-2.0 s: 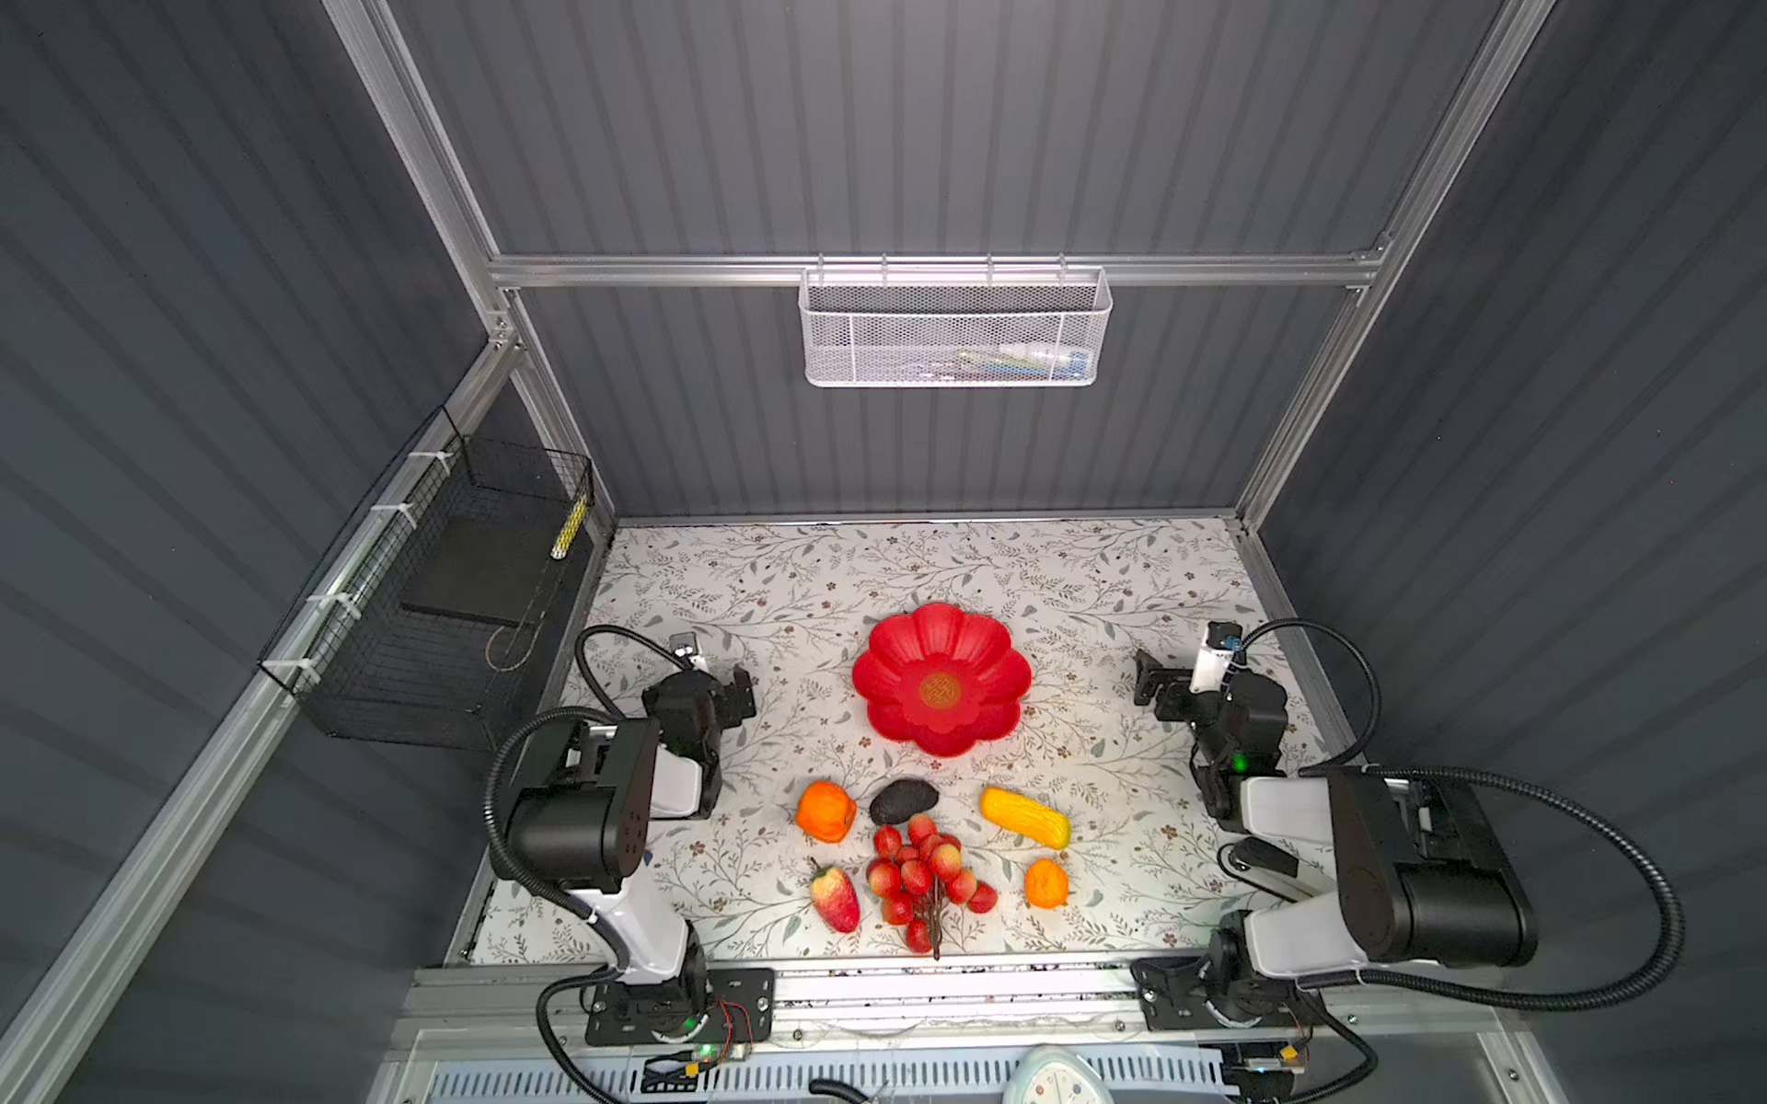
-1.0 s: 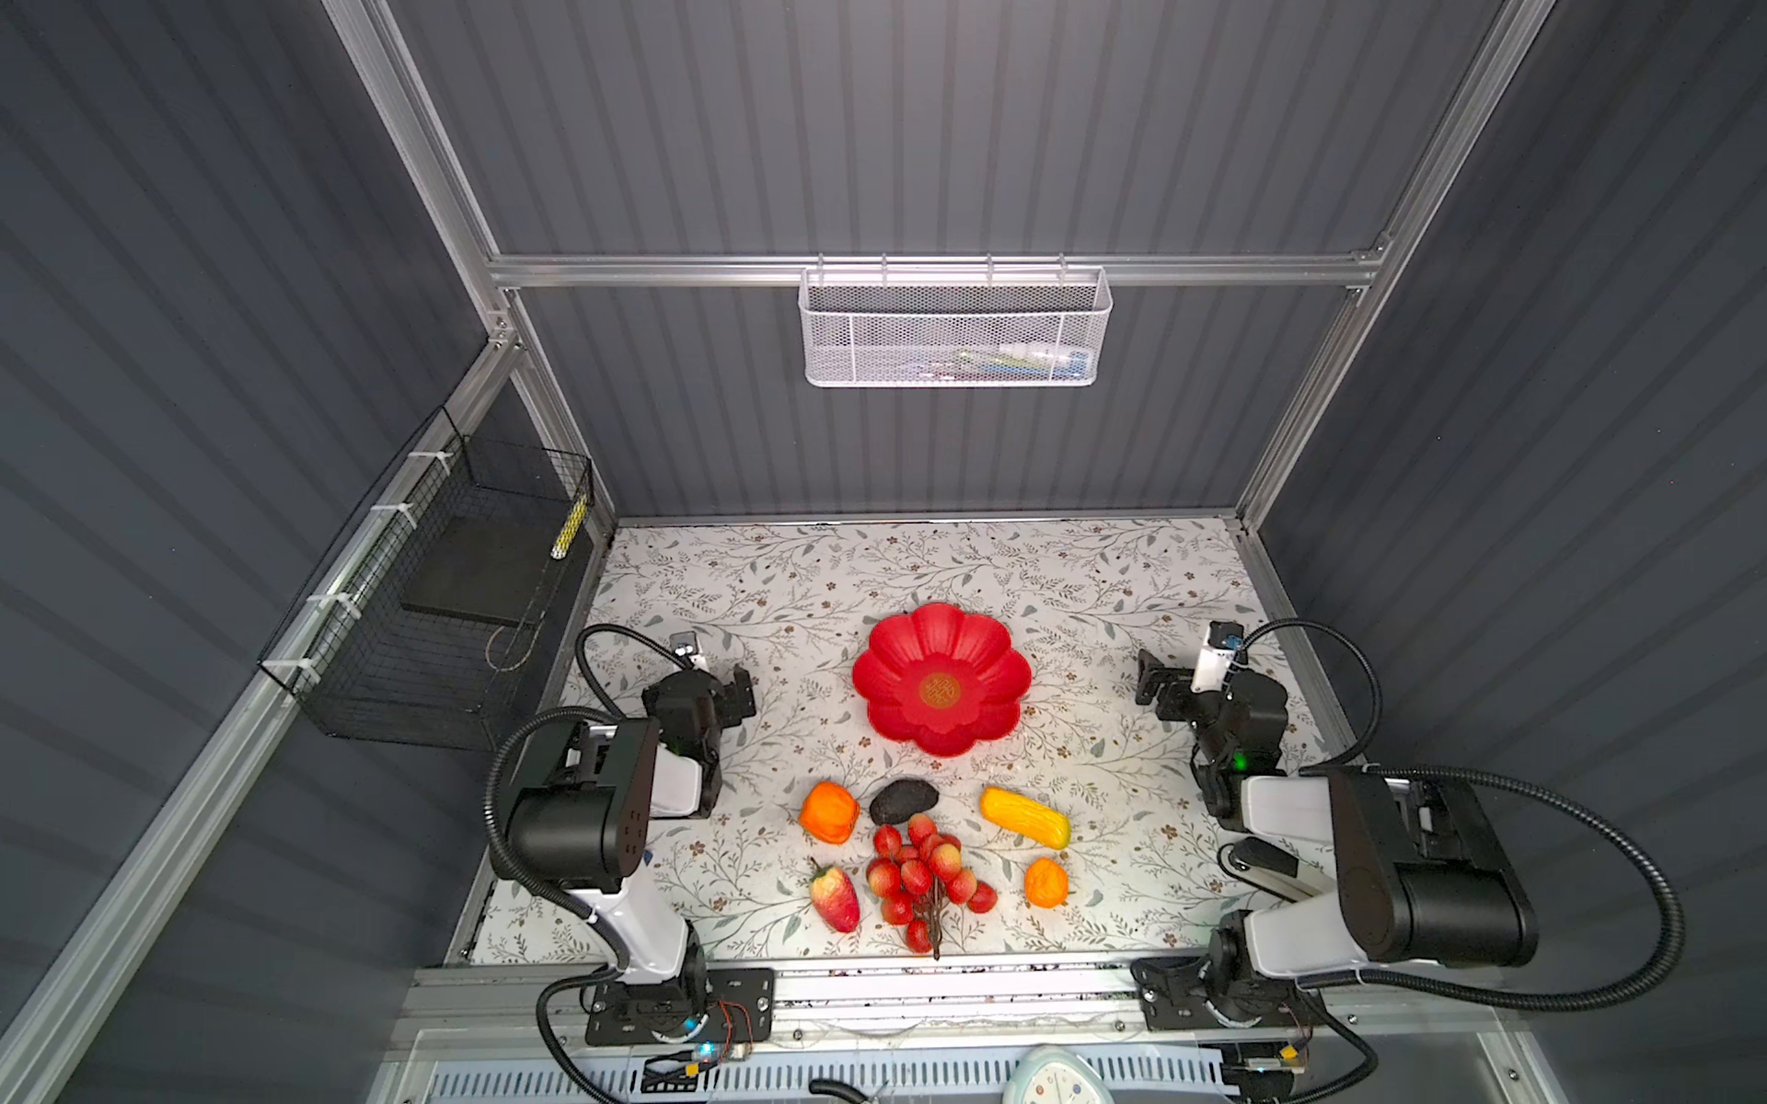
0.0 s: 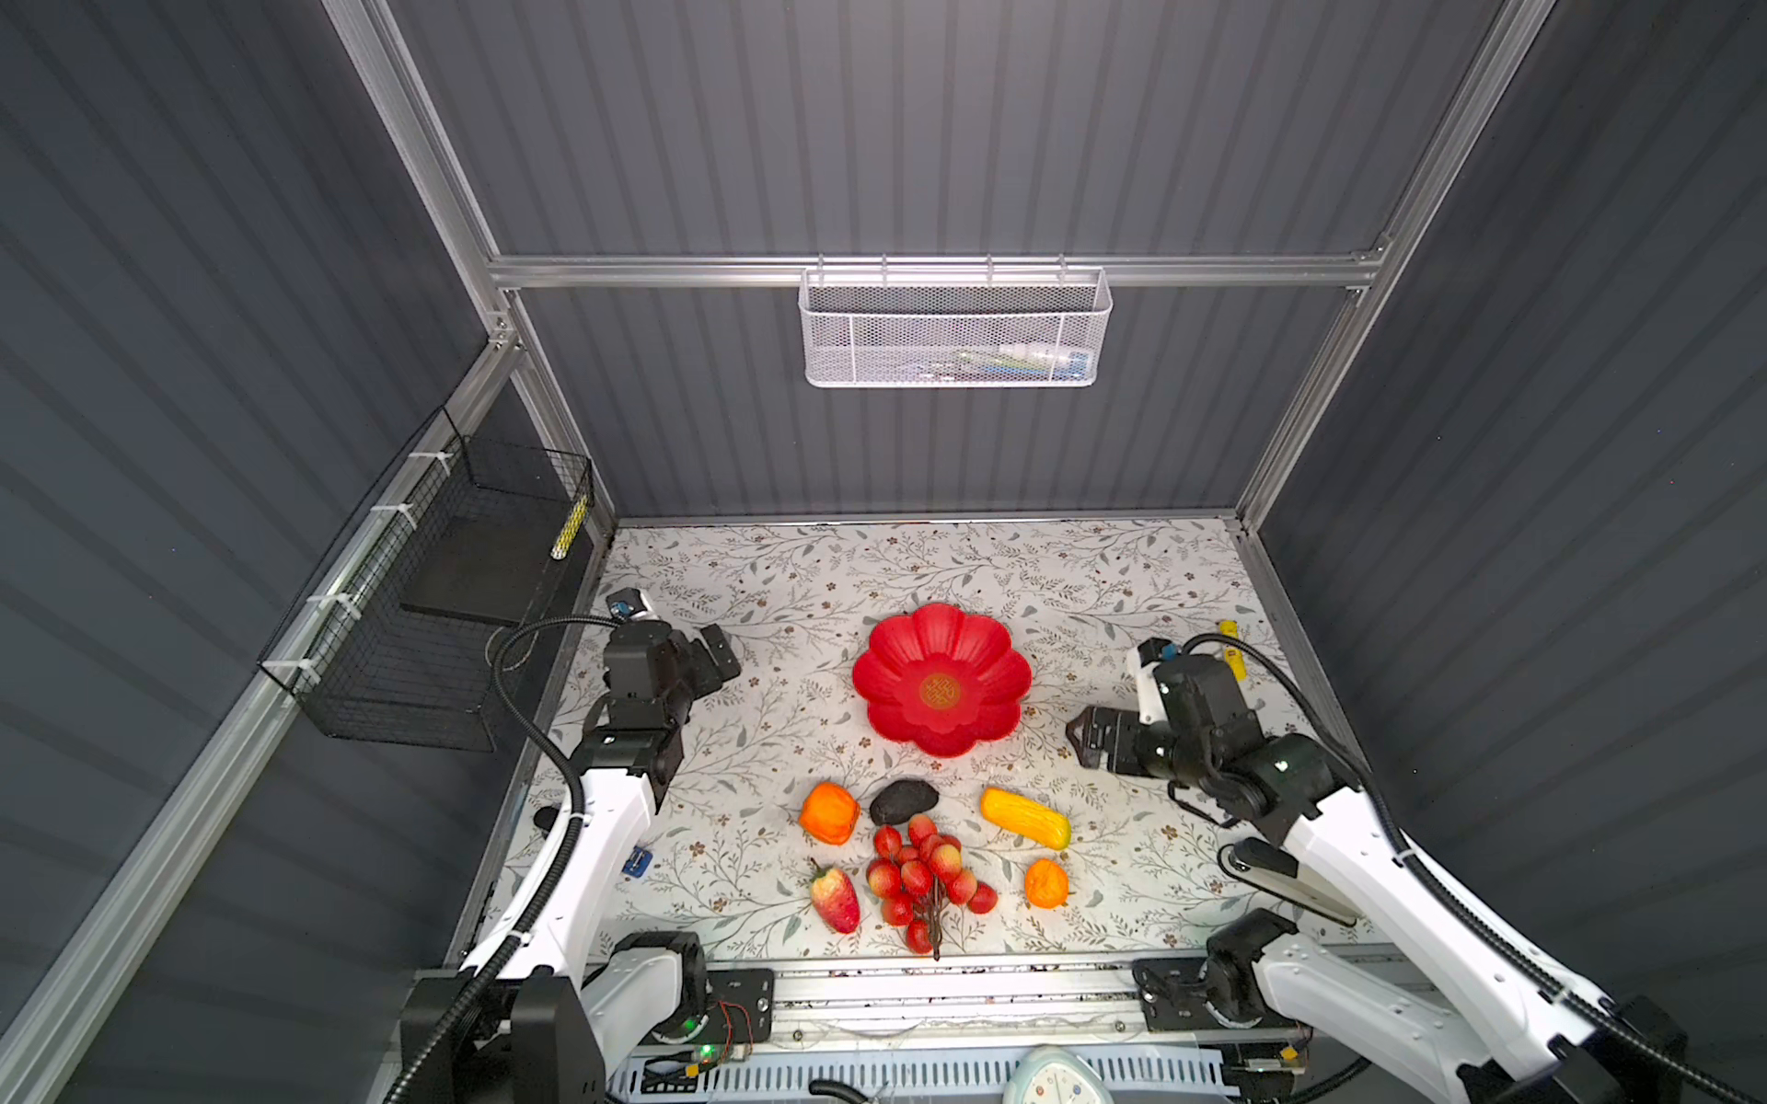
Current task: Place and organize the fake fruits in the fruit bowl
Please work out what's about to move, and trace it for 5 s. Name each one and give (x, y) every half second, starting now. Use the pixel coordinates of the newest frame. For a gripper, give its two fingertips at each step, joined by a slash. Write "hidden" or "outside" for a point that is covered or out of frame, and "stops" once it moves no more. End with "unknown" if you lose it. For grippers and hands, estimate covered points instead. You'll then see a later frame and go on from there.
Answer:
small orange fruit: (1046, 883) (1046, 883) (1046, 883) (1046, 883) hidden hidden hidden hidden (941, 682) (956, 686) (958, 684)
robot's left gripper: (652, 660)/(719, 631) (692, 645)/(754, 624) (701, 629)/(763, 611) (700, 634)/(762, 615) (713, 659)/(772, 638) (744, 721)/(803, 705) (758, 739)/(816, 723) (805, 762)/(868, 762) (798, 837)/(862, 842) (810, 868)/(868, 876) (809, 882)/(853, 885)
robot's right gripper: (1069, 723)/(1130, 729) (1032, 846)/(1093, 849) (1008, 870)/(1058, 873) (1026, 848)/(1053, 849) (986, 669)/(1011, 668) (937, 656)/(958, 652) (932, 663)/(968, 655) (950, 591)/(994, 588) (922, 657)/(968, 646) (925, 639)/(976, 627) (960, 579)/(1014, 573)

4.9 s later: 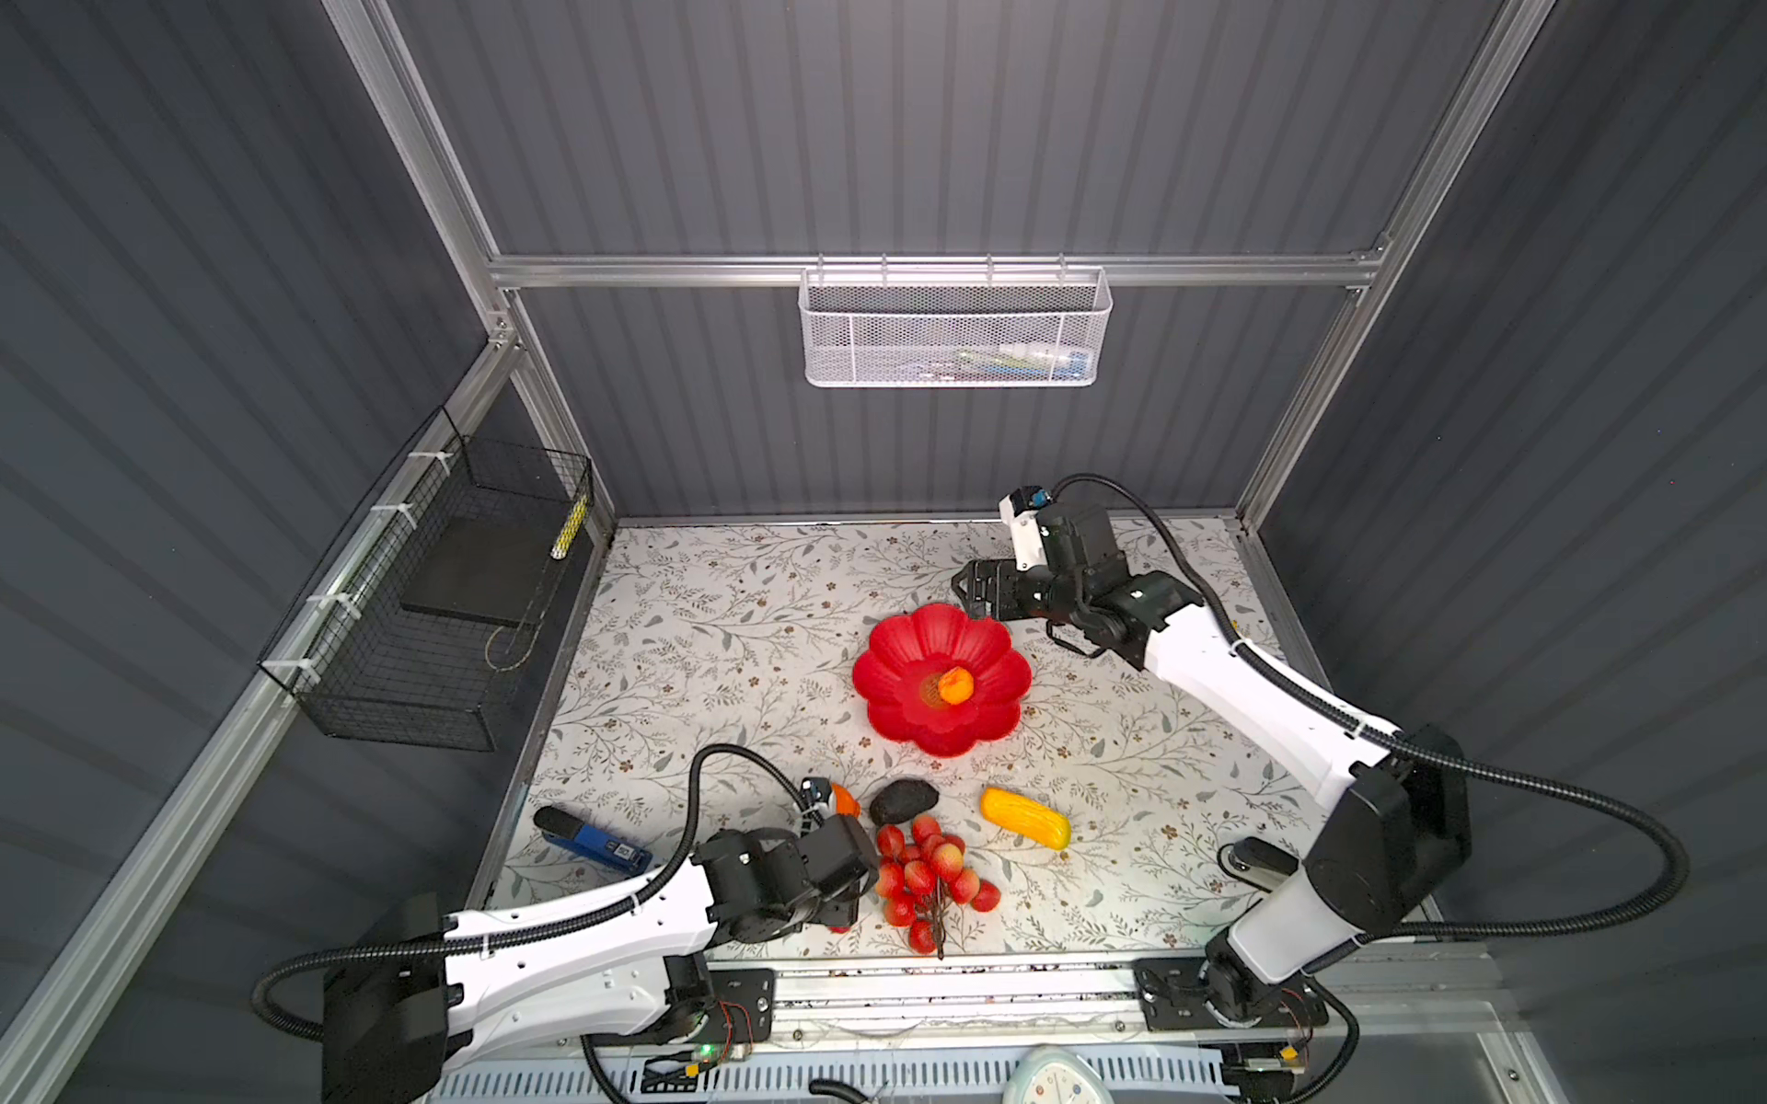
red-yellow strawberry: (834, 897) hidden hidden hidden (908, 687) stops
long yellow fruit: (1024, 817) (1024, 817) (1024, 817) (1024, 817) (1024, 817) (1022, 819) (1023, 736) (1011, 674) (997, 665) (963, 678) (966, 677)
robot's left gripper: (806, 882)/(854, 885) (803, 833)/(833, 834) (870, 682)/(898, 687) (897, 677)/(921, 682) (890, 665)/(943, 673) (807, 579)/(883, 579) (734, 685)/(810, 671) (757, 745)/(825, 731) (782, 782)/(846, 772) (796, 799)/(848, 791) (813, 790)/(837, 786)
robot's right gripper: (953, 580)/(1007, 573) (987, 589)/(1040, 589) (1035, 631)/(1090, 630) (1023, 743)/(1079, 729) (998, 808)/(1051, 783) (1000, 812)/(1028, 799) (1023, 767)/(1043, 760) (992, 646)/(1010, 644) (980, 654)/(1002, 651) (966, 645)/(1006, 641) (985, 604)/(1033, 602)

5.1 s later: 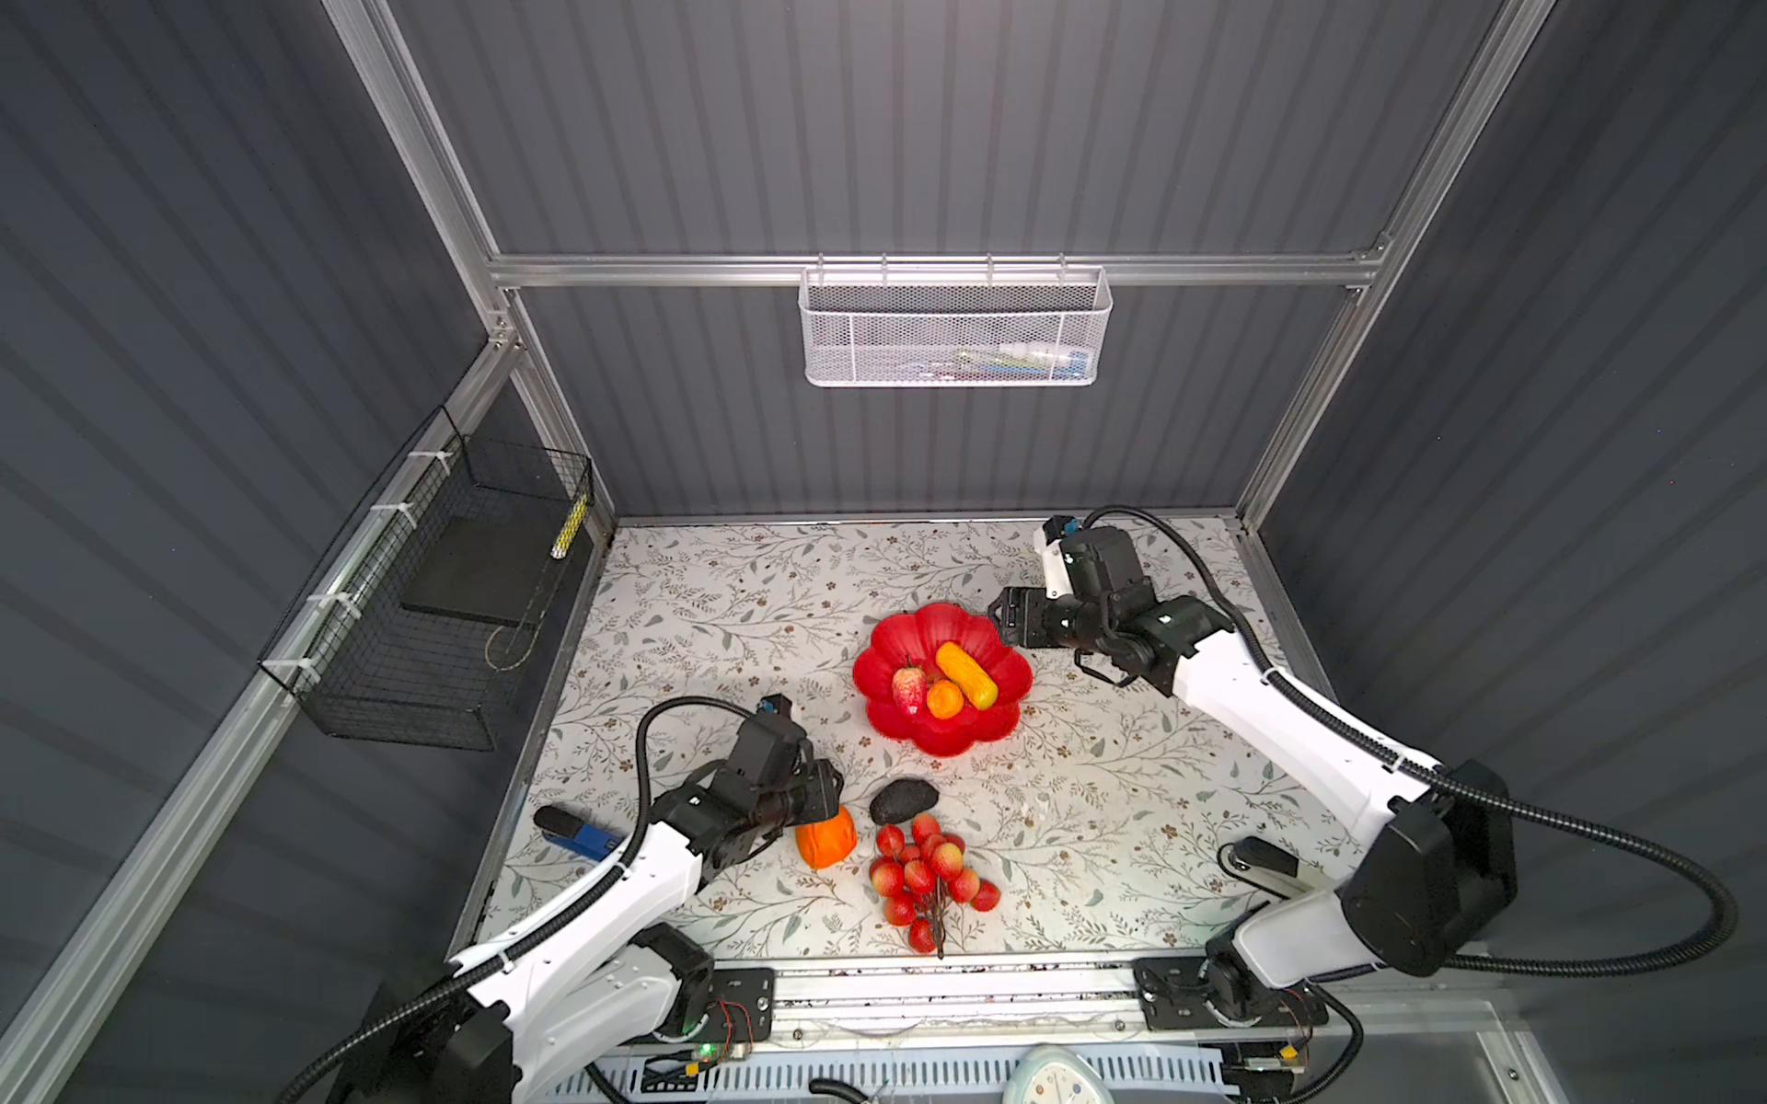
large orange fruit: (826, 836) (819, 843) (817, 845) (886, 712) (912, 669) stops
dark avocado: (903, 800) (903, 800) (903, 800) (903, 800) (903, 800) (903, 800) (903, 800) (903, 800) (903, 800) (900, 803) (919, 704)
robot's left gripper: (806, 787)/(842, 782) (782, 817)/(849, 807) (800, 841)/(845, 833) (865, 703)/(908, 701) (912, 618)/(952, 622) (904, 624)/(957, 628) (813, 556)/(885, 551) (691, 686)/(767, 666) stops
robot's right gripper: (990, 607)/(1038, 606) (1004, 620)/(1057, 619) (1019, 616)/(1078, 615) (1032, 619)/(1092, 619) (1053, 643)/(1115, 644) (1054, 650)/(1115, 651) (975, 701)/(1026, 675) (909, 813)/(938, 770) (887, 806)/(912, 767) (889, 807)/(906, 781) (904, 709)/(926, 689)

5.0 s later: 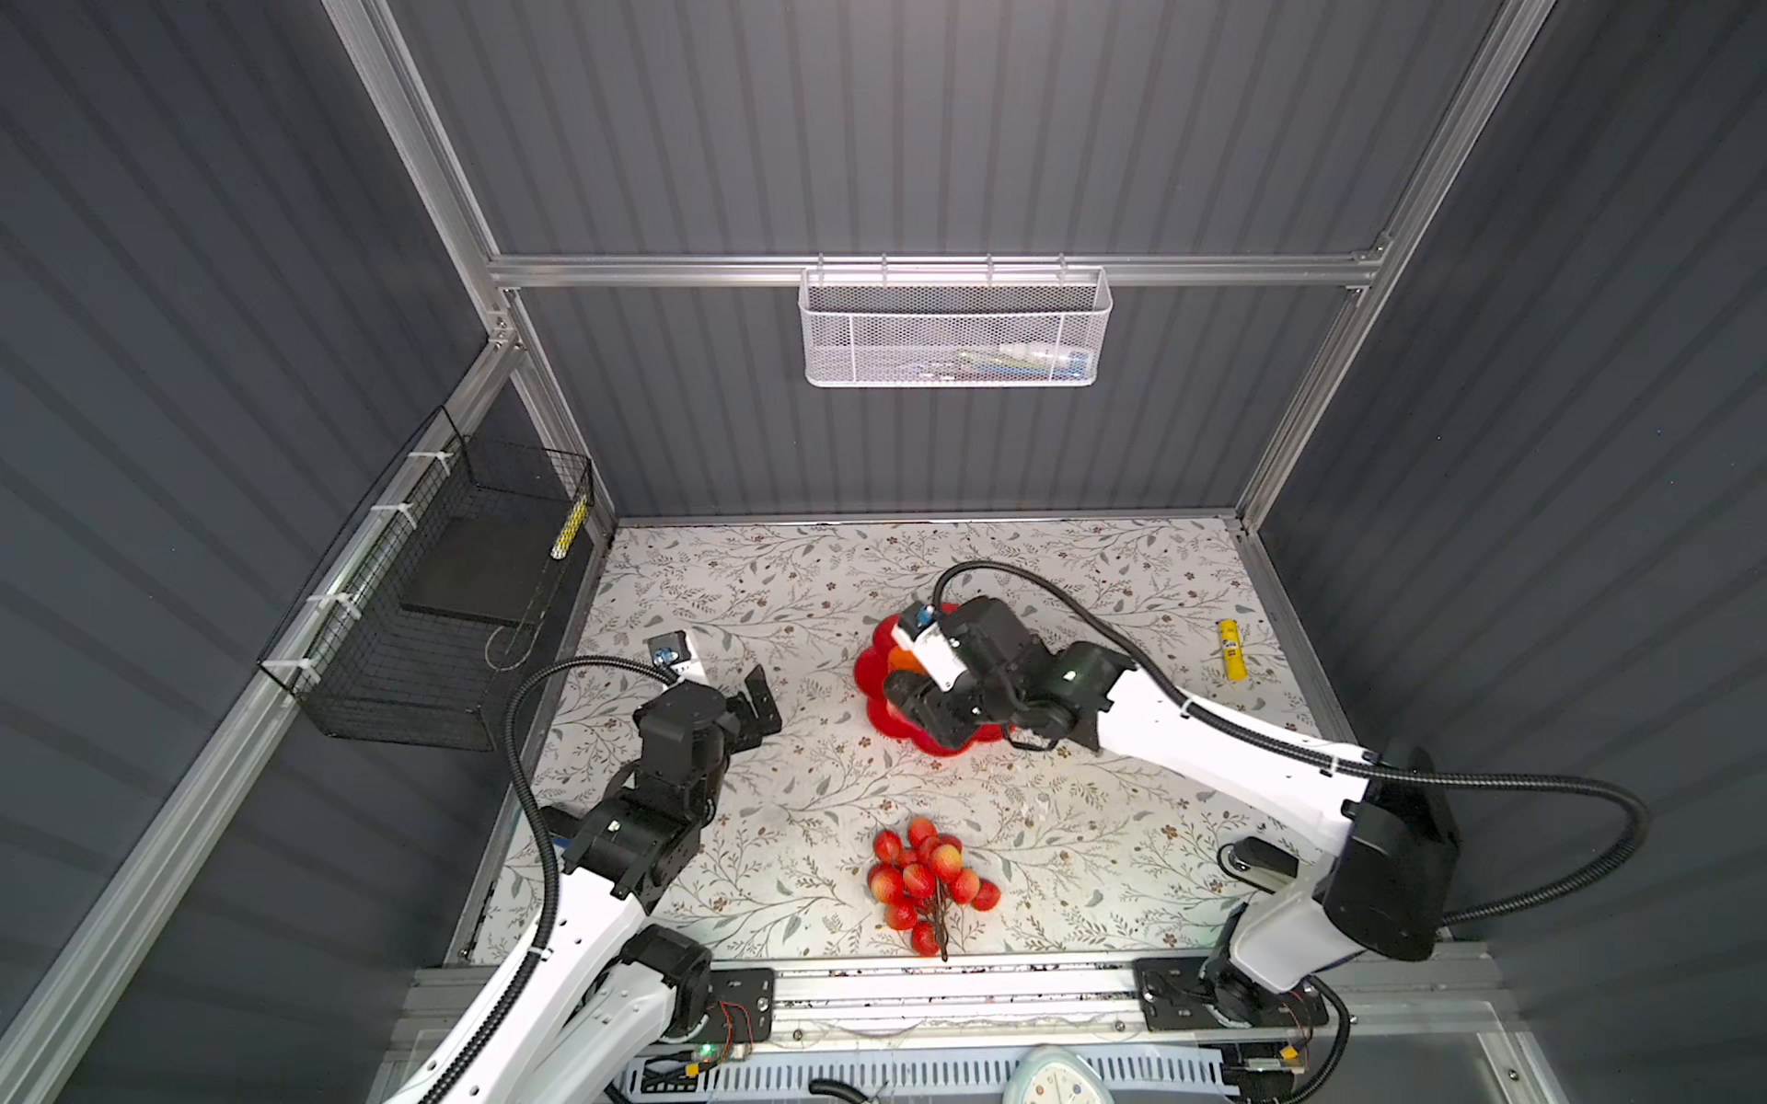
red grape bunch: (925, 880) (925, 880) (925, 880) (925, 880) (926, 880) (944, 875) (973, 865) (995, 738) (985, 640) stops
robot's left gripper: (684, 690)/(760, 671) (752, 676)/(823, 680) (803, 695)/(858, 705) (865, 819)/(914, 827) (916, 931)/(974, 950) (938, 943)/(968, 952) (950, 925)/(954, 926) (971, 806)/(976, 808) (963, 678)/(967, 680) (959, 678)/(965, 680) (921, 660)/(977, 674)
robot's right gripper: (904, 709)/(926, 689) (937, 717)/(957, 699) (928, 720)/(959, 690) (988, 637)/(1040, 620) (1036, 645)/(1092, 641) (1049, 659)/(1106, 657) (1046, 660)/(1103, 659) (1053, 658)/(1112, 659) (1098, 649)/(1162, 653) stops

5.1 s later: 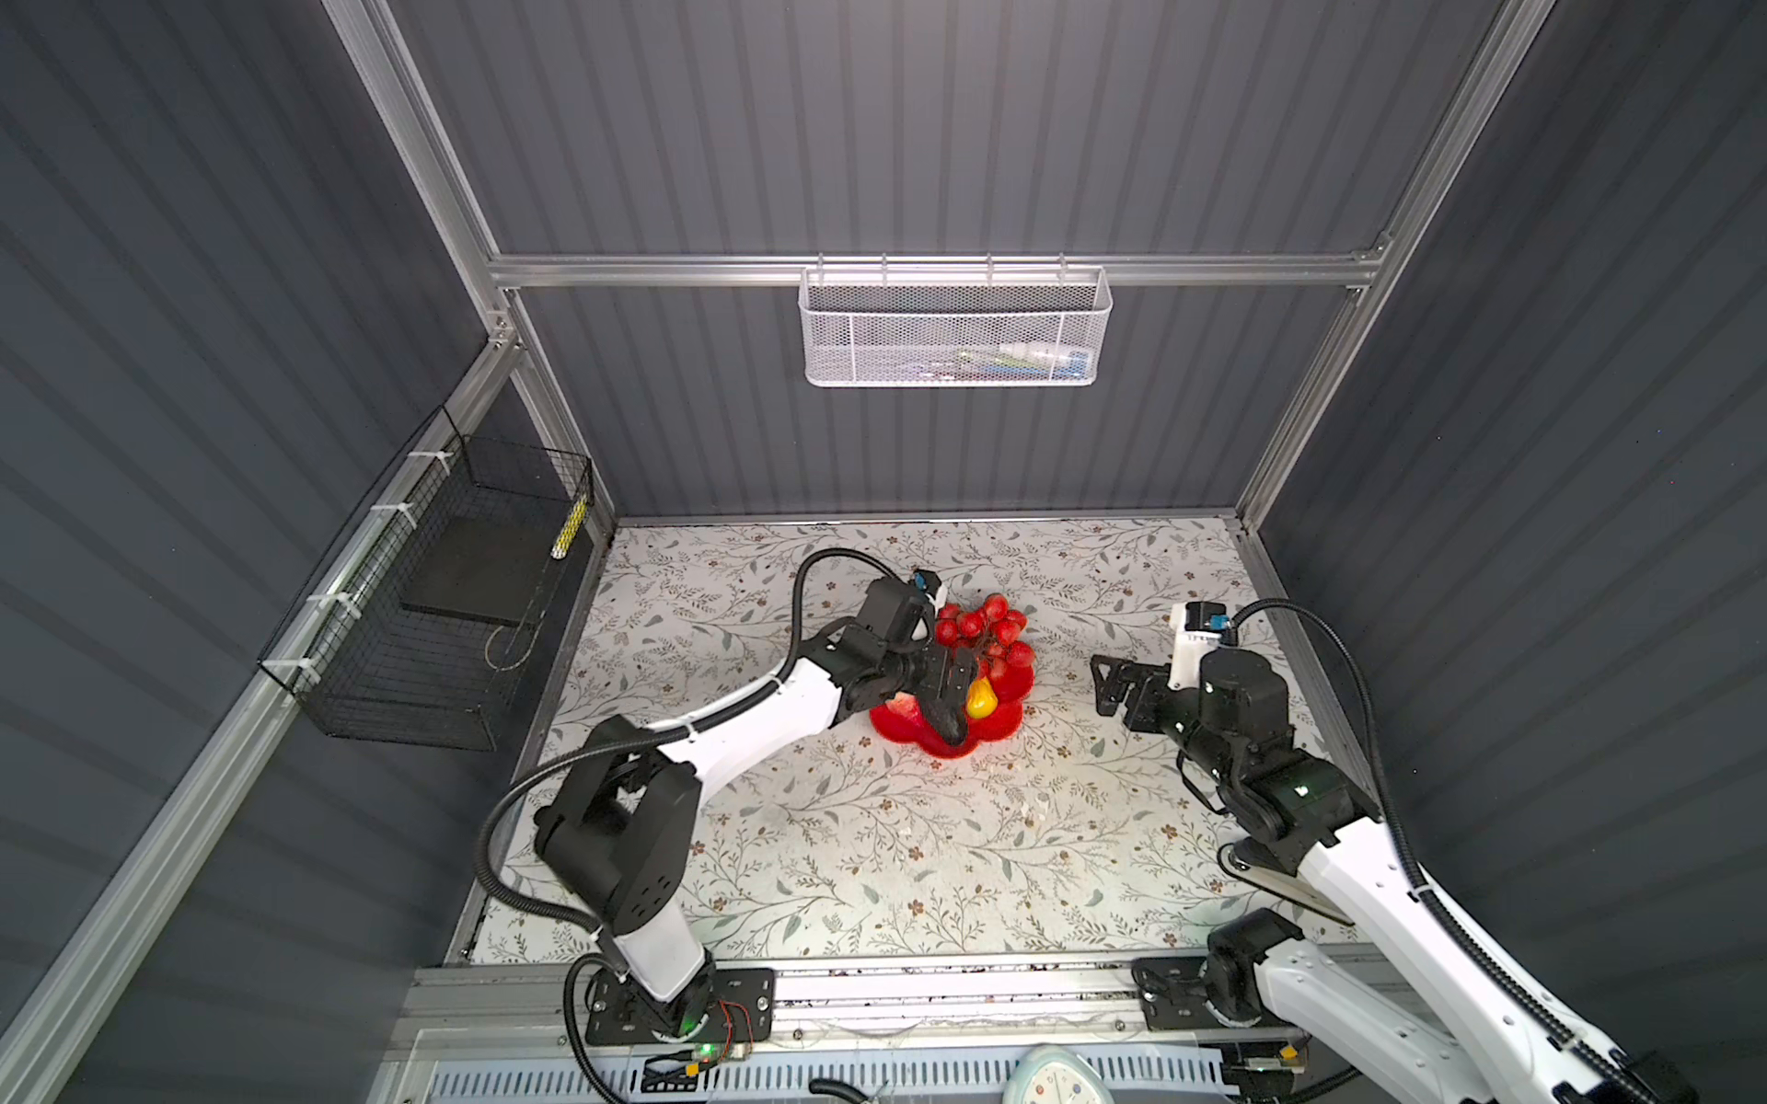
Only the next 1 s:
robot's left gripper: (914, 654)/(975, 670) (736, 637)/(814, 643) (663, 698)/(732, 688)
robot's right gripper: (1095, 657)/(1161, 661) (1166, 644)/(1239, 662) (1177, 654)/(1247, 669)

